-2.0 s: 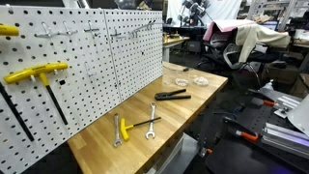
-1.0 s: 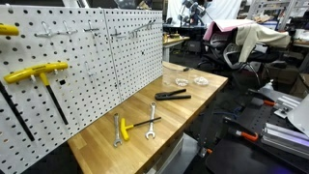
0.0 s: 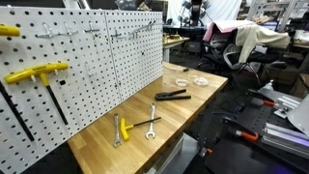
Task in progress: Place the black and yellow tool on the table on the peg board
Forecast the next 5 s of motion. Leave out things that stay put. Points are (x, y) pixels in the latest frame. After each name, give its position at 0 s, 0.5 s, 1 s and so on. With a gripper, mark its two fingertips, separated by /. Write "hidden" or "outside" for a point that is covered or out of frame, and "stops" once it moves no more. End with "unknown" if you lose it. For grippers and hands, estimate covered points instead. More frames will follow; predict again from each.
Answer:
gripper: (195, 16)/(195, 18) (193, 28)/(200, 34) (192, 34)/(201, 41) (176, 67)/(191, 80) (166, 73)/(179, 87) (158, 76)/(169, 91) (144, 94)/(152, 110) (140, 95)/(148, 111) (139, 96)/(145, 112) (136, 104)/(142, 119) (134, 109)/(141, 122)

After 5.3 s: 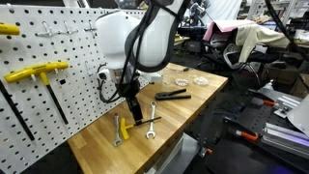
black and yellow T-handle hex key: (136, 126) (136, 126) (136, 126) (135, 125) (135, 124) (136, 126) (129, 116) (122, 94) (122, 82) (117, 81) (107, 75)
gripper: (132, 110)/(139, 123) (137, 112)/(142, 125) (138, 114)/(142, 128) (139, 117)/(142, 129) (139, 119)/(140, 123) (140, 124)/(141, 125) (136, 122)/(137, 124) (128, 92)/(127, 93) (128, 85)/(127, 86) (129, 86)/(128, 87) (112, 74)/(111, 75)

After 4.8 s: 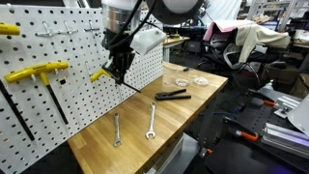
black and yellow T-handle hex key: (112, 79) (101, 70) (89, 62) (89, 64) (80, 56) (78, 48) (68, 36) (60, 33) (56, 37) (58, 39) (61, 41)
gripper: (119, 82)/(118, 83) (106, 68)/(104, 69) (98, 67)/(97, 68) (98, 69)/(97, 70) (89, 63)/(87, 64) (87, 59)/(84, 59) (79, 47)/(77, 47) (66, 38)/(63, 38) (66, 49)/(63, 50) (66, 51)/(64, 51) (82, 55)/(65, 58)

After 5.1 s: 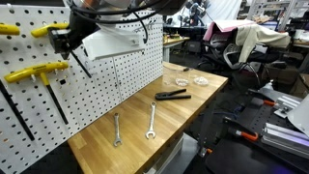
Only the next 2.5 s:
gripper: (84, 54)/(64, 58) (86, 54)/(62, 58) (88, 53)/(55, 58) (86, 50)/(52, 58) (83, 35)/(47, 40) (92, 30)/(57, 33)

